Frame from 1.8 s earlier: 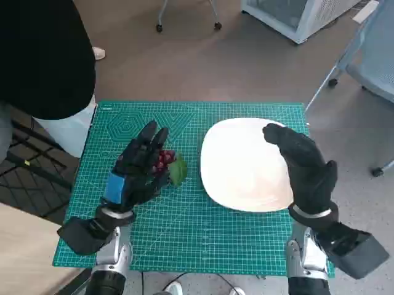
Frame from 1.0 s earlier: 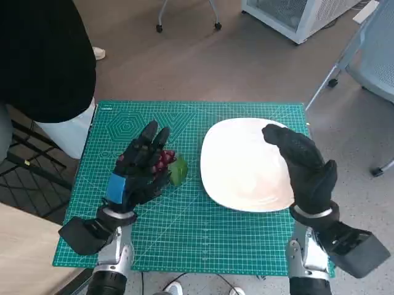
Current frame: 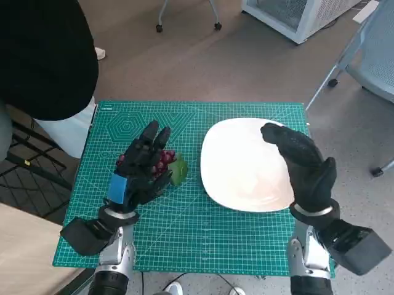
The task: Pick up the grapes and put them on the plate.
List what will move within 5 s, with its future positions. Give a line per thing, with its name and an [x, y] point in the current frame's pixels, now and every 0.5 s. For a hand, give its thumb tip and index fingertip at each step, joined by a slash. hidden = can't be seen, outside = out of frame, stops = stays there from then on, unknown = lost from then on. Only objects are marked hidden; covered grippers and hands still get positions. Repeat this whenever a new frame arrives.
left robot hand: [171, 171]/[169, 128] [168, 173]/[163, 125] [166, 174]/[156, 122] [157, 180]/[148, 121] [146, 190]/[145, 125] [150, 195]/[153, 132] [157, 189]/[164, 131] [162, 182]/[170, 132] [164, 177]/[173, 136] [163, 175]/[173, 138] [163, 174]/[172, 140]

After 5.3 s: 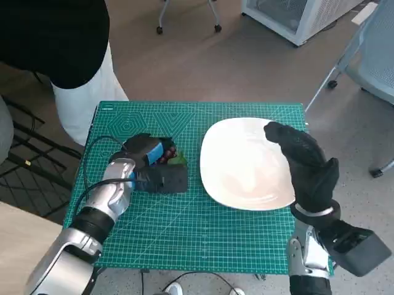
red grape bunch with green leaf: [156, 163] [157, 162] [158, 162] [158, 162] [156, 162] [153, 158] [150, 152] [149, 146] [161, 144] [197, 135] [235, 138]
left robot hand: [163, 173]/[172, 142] [163, 171]/[171, 144] [163, 170]/[171, 144] [163, 170]/[171, 144] [160, 170]/[169, 145] [157, 168]/[166, 139] [154, 164]/[164, 127] [152, 160]/[163, 118] [162, 159]/[175, 115] [196, 151]/[215, 109] [232, 150]/[253, 114]
right robot hand: [334, 159]/[266, 126] [335, 157]/[266, 125] [335, 156]/[266, 124] [335, 155]/[266, 124] [334, 155]/[265, 124] [335, 152]/[265, 122] [334, 151]/[264, 120] [334, 152]/[264, 120] [336, 152]/[266, 120] [341, 153]/[269, 119] [352, 156]/[278, 120]

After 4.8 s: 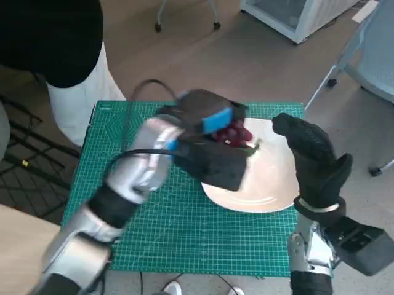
red grape bunch with green leaf: [225, 136] [249, 141] [255, 147] [253, 149] [248, 156] [244, 162] stops
left robot hand: [223, 150]/[243, 112] [246, 151]/[267, 117] [253, 156]/[274, 124] [251, 157]/[273, 125] [248, 160]/[273, 125] [239, 160]/[271, 119] [222, 158]/[249, 108] [184, 140]/[179, 81] [174, 148]/[172, 94] [164, 157]/[164, 107] [158, 162]/[159, 115]
right robot hand: [348, 154]/[275, 119] [358, 160]/[283, 121] [363, 163]/[287, 122] [359, 163]/[285, 123] [356, 162]/[283, 123] [354, 162]/[281, 123] [348, 159]/[278, 122] [341, 159]/[273, 122] [336, 158]/[268, 122] [330, 156]/[263, 122] [327, 155]/[260, 122]

